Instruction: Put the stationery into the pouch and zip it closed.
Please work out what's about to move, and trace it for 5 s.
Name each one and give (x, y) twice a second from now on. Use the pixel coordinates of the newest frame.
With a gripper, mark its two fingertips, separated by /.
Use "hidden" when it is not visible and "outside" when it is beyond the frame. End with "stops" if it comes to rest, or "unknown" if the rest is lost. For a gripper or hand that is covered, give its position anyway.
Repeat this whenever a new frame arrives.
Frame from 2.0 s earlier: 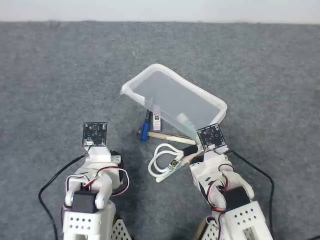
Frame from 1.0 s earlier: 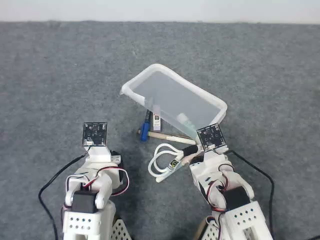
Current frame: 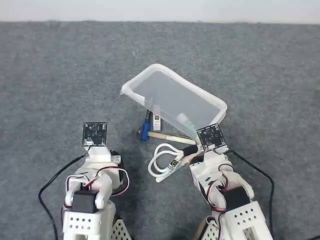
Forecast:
left gripper: (100, 150)/(110, 149) (100, 150)/(110, 149) (100, 150)/(110, 149) (100, 150)/(110, 149) (100, 150)/(110, 149) (100, 147)/(110, 146) (99, 141)/(110, 141) (99, 136)/(110, 135) (98, 133)/(117, 133) (96, 133)/(126, 133) (96, 133)/(126, 133)
right gripper: (204, 148)/(199, 151) (204, 148)/(199, 151) (204, 148)/(199, 151) (204, 148)/(199, 151) (204, 148)/(199, 151) (207, 145)/(201, 148) (213, 142)/(205, 143) (218, 138)/(208, 139) (214, 140)/(201, 141) (205, 143)/(188, 146) (202, 146)/(185, 149)

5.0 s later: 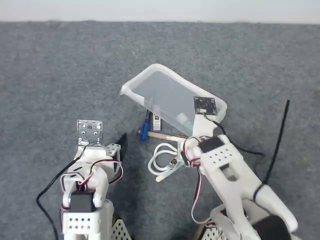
translucent mesh zipper pouch: (174, 103) (175, 103) (175, 103) (175, 103) (175, 103) (175, 102) (174, 101) (171, 98) (168, 97) (165, 97) (161, 98)
left gripper: (96, 133)/(126, 133) (96, 133)/(126, 133) (96, 133)/(126, 133) (96, 133)/(126, 133) (96, 133)/(126, 133) (96, 133)/(126, 133) (96, 133)/(126, 133) (96, 133)/(126, 133) (96, 133)/(126, 133) (93, 133)/(122, 132) (89, 132)/(119, 131)
right gripper: (202, 146)/(185, 149) (205, 145)/(191, 147) (209, 142)/(194, 143) (207, 142)/(191, 143) (206, 143)/(190, 144) (204, 143)/(189, 144) (203, 142)/(189, 143) (198, 141)/(189, 142) (194, 140)/(189, 141) (188, 140)/(184, 142) (182, 140)/(178, 143)

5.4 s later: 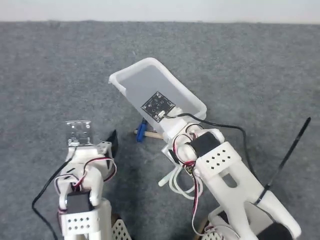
translucent mesh zipper pouch: (158, 99) (157, 100) (157, 100) (157, 100) (157, 100) (150, 99) (150, 97) (150, 96) (149, 99) (147, 101) (145, 97)
left gripper: (86, 131)/(115, 130) (83, 131)/(112, 129) (83, 131)/(112, 129) (83, 131)/(112, 129) (83, 131)/(112, 129) (83, 131)/(112, 129) (87, 125)/(120, 125) (96, 122)/(131, 125) (108, 123)/(142, 130) (110, 124)/(141, 132) (108, 124)/(136, 129)
right gripper: (178, 140)/(174, 143) (177, 140)/(167, 146) (178, 142)/(168, 149) (181, 143)/(173, 149) (176, 143)/(172, 145) (171, 136)/(167, 139) (163, 129)/(159, 132) (156, 125)/(152, 128) (151, 129)/(147, 132) (148, 132)/(144, 135) (149, 134)/(145, 137)

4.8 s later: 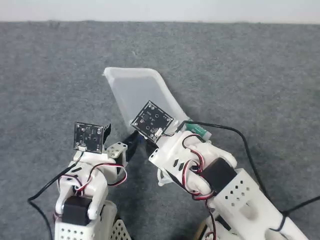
translucent mesh zipper pouch: (146, 101) (145, 91) (146, 101) (147, 102) (146, 102) (145, 104) (138, 104) (137, 104) (135, 104) (136, 105) (145, 107)
left gripper: (110, 124)/(138, 130) (106, 125)/(134, 128) (105, 127)/(139, 133) (105, 126)/(137, 131) (105, 125)/(129, 129) (106, 124)/(114, 126) (100, 124)/(104, 125) (98, 124)/(102, 124) (95, 124)/(100, 124) (93, 124)/(103, 124) (92, 126)/(120, 127)
right gripper: (149, 134)/(145, 137) (150, 135)/(146, 138) (150, 135)/(147, 138) (151, 136)/(147, 139) (153, 136)/(149, 139) (157, 134)/(153, 137) (170, 125)/(166, 128) (174, 124)/(170, 127) (178, 124)/(174, 127) (182, 123)/(178, 126) (183, 125)/(179, 128)

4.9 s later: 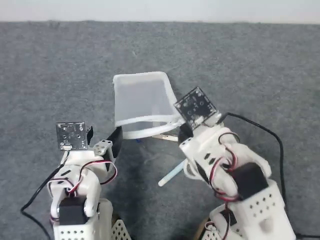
translucent mesh zipper pouch: (145, 106) (143, 113) (139, 118) (136, 118) (129, 118) (120, 117) (118, 116) stops
green glue stick with white cap: hidden (194, 127) (194, 127) (194, 127) (194, 127) (194, 127) hidden hidden (195, 134) (198, 134) (200, 136)
left gripper: (92, 126)/(121, 127) (93, 125)/(120, 128) (97, 125)/(102, 127) (97, 126)/(100, 127) (92, 127)/(95, 127) (84, 127)/(88, 127) (82, 127)/(85, 127) (82, 127)/(85, 127) (82, 127)/(85, 127) (82, 126)/(85, 126) (82, 120)/(85, 121)
right gripper: (185, 122)/(181, 125) (177, 134)/(173, 136) (174, 136)/(170, 139) (182, 132)/(174, 139) (193, 125)/(181, 133) (193, 120)/(179, 128) (191, 119)/(176, 127) (190, 119)/(176, 128) (194, 121)/(181, 129) (198, 122)/(189, 129) (198, 124)/(190, 129)

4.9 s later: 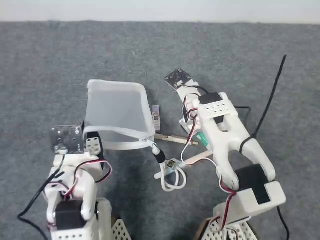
translucent mesh zipper pouch: (118, 116) (114, 114) (114, 108) (119, 103) (115, 98) (109, 97) stops
green glue stick with white cap: (200, 136) (200, 136) (200, 136) (200, 132) (197, 120) (192, 106) (167, 105) (144, 101) (126, 91) (116, 88) (116, 96)
left gripper: (83, 121)/(86, 122) (78, 116)/(82, 118) (76, 102)/(79, 103) (79, 97)/(83, 98) (77, 95)/(80, 95) (73, 96)/(76, 95) stops
right gripper: (198, 124)/(190, 129) (198, 124)/(190, 129) (199, 123)/(190, 129) (201, 118)/(191, 122) (200, 108)/(189, 111) (196, 95)/(182, 97) (169, 93)/(155, 99) (145, 86)/(131, 95) (129, 76)/(113, 84) (118, 73)/(103, 81) (118, 81)/(104, 90)

